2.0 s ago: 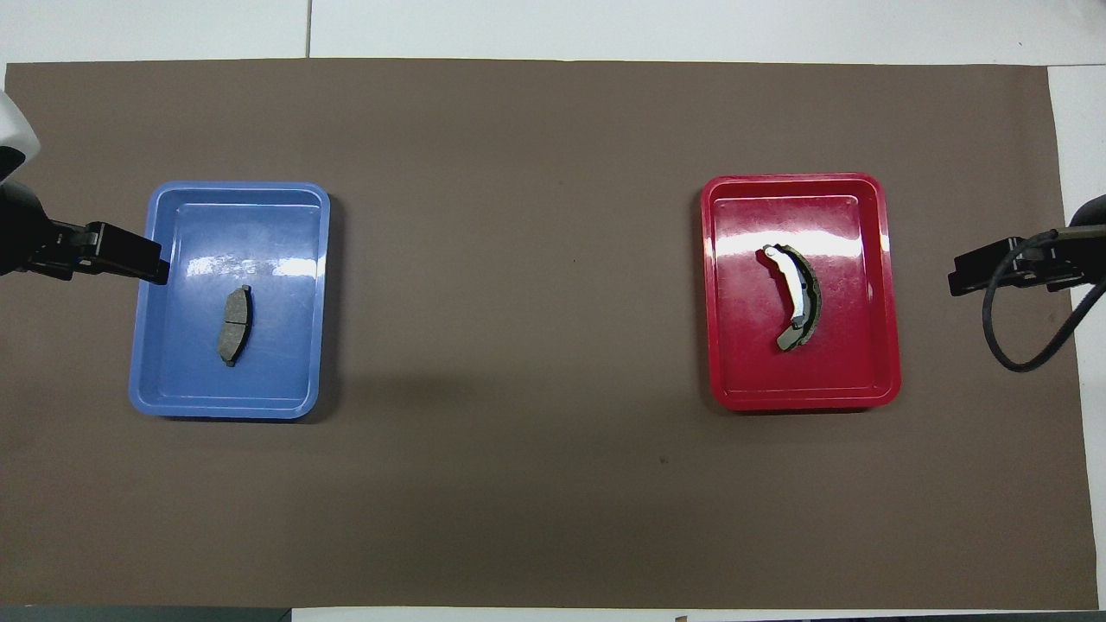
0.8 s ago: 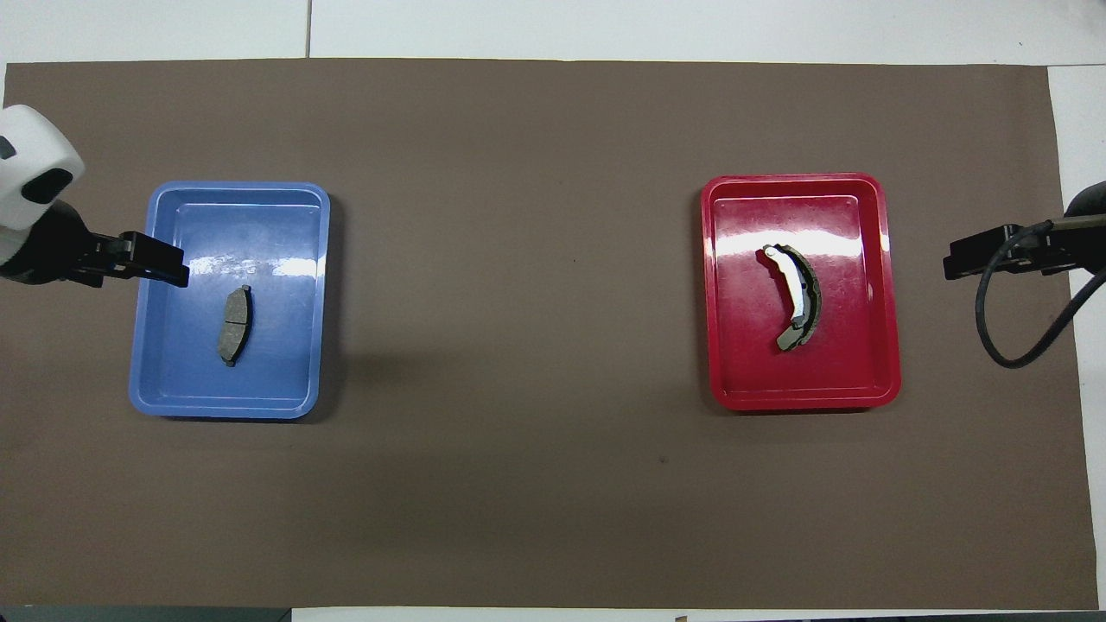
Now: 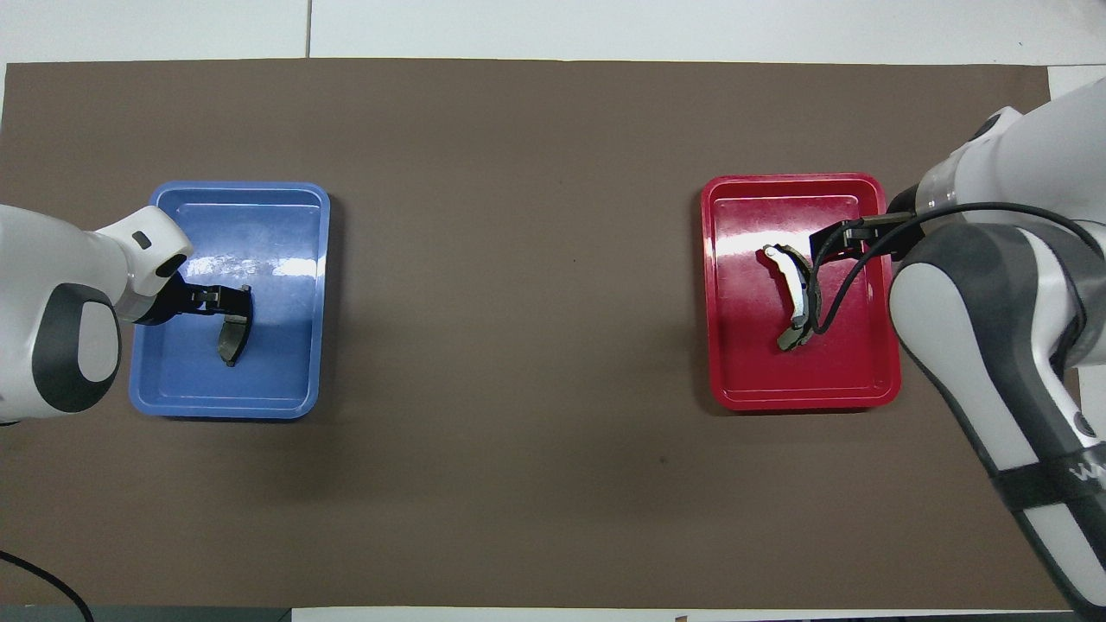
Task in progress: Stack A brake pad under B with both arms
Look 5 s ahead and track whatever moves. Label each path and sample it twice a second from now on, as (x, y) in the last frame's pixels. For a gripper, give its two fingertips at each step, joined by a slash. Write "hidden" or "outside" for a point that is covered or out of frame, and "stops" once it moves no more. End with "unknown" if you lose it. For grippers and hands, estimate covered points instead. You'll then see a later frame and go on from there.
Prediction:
small grey brake pad: (235, 325) (235, 325) (235, 325) (228, 318) (225, 298) (352, 279) (477, 319) hidden hidden hidden hidden
curved brake shoe with white rib: (795, 297) (795, 297) (795, 297) (795, 297) (795, 297) (795, 297) (795, 297) (795, 297) (795, 297) (799, 291) (817, 274)
robot's left gripper: (241, 305)/(177, 304) (264, 319)/(205, 318) (251, 318)/(221, 318) (247, 316)/(221, 315) (233, 284)/(206, 283) (367, 266)/(338, 269) (488, 302)/(459, 307) (570, 314)/(543, 319) (602, 307)/(577, 312) stops
robot's right gripper: (893, 251)/(819, 256) (851, 275)/(789, 278) (838, 287)/(779, 291) (826, 294)/(775, 298) (823, 293)/(778, 299) (829, 292)/(786, 299) (828, 292)/(786, 299) (824, 293)/(785, 299) (817, 294)/(791, 298) (819, 289)/(793, 294) (838, 270)/(810, 275)

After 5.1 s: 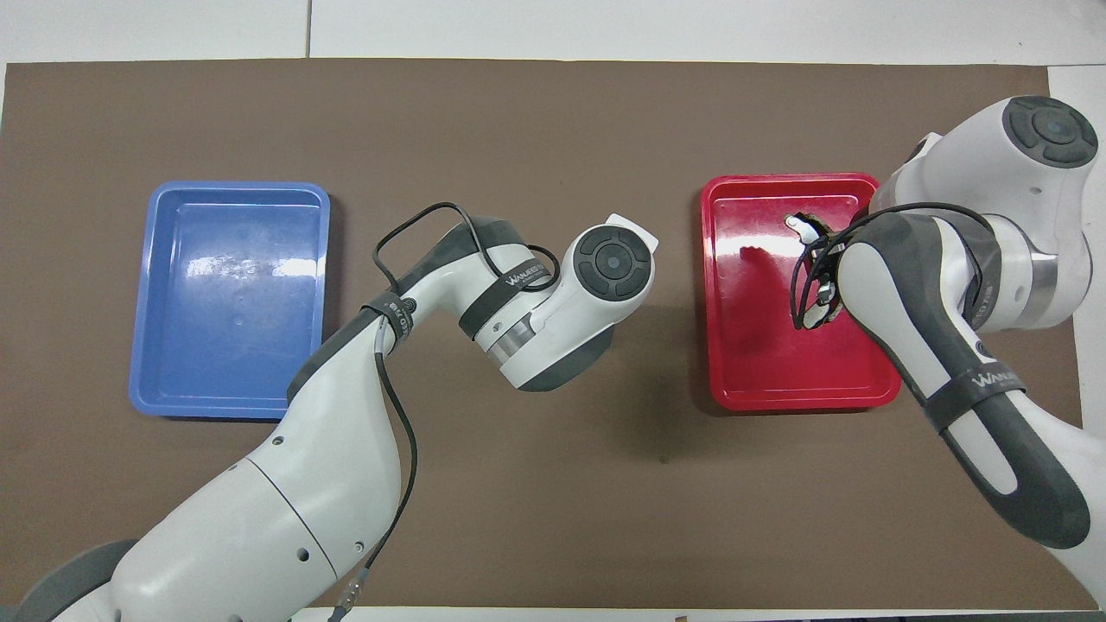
curved brake shoe with white rib: (819, 271) (821, 271) (769, 275) (681, 281) (597, 297) (584, 305) (586, 305) (587, 308) stops
robot's left gripper: (596, 303)/(570, 309) (591, 282)/(553, 292) (546, 241)/(481, 257) (408, 235)/(320, 243) (174, 226)/(77, 233) (127, 267)/(28, 274) (125, 276)/(26, 283) (130, 279)/(31, 286) stops
robot's right gripper: (840, 268)/(812, 273) (842, 267)/(813, 272) (832, 268)/(803, 274) (724, 276)/(694, 280) (612, 300)/(583, 303) (605, 310)/(577, 313) (608, 307)/(581, 310) (609, 310)/(582, 314) (609, 311)/(583, 315) (610, 314)/(584, 318) (624, 304)/(563, 313)

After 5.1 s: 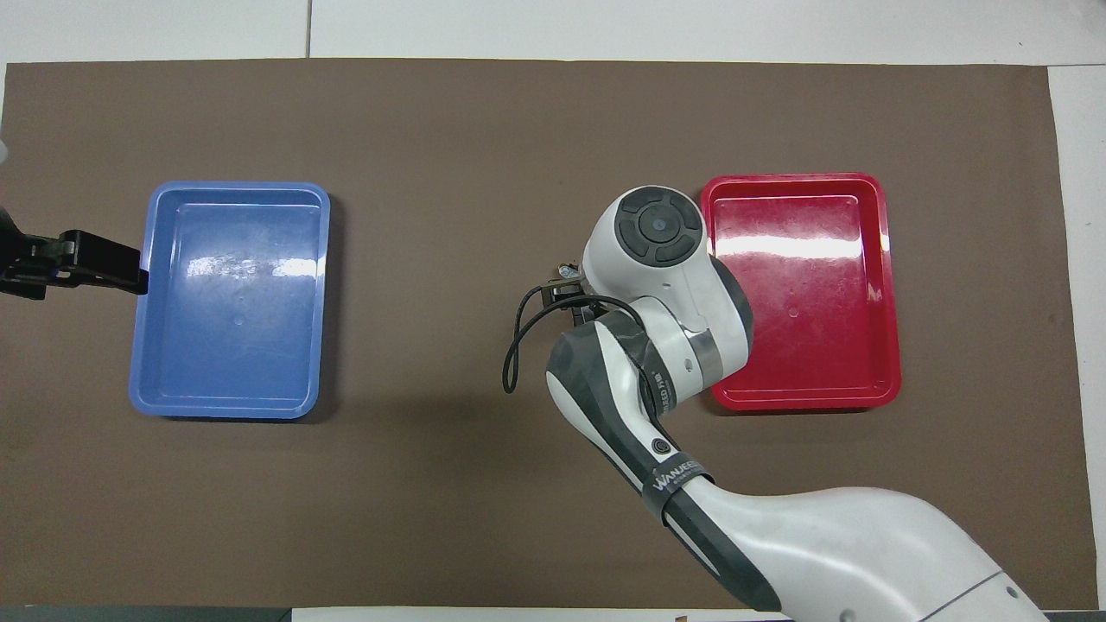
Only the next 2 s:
robot's right gripper: (629, 294)/(567, 303) (799, 268)/(725, 265) (986, 288)/(898, 278) (1064, 286)/(972, 275) (1082, 297)/(986, 286)

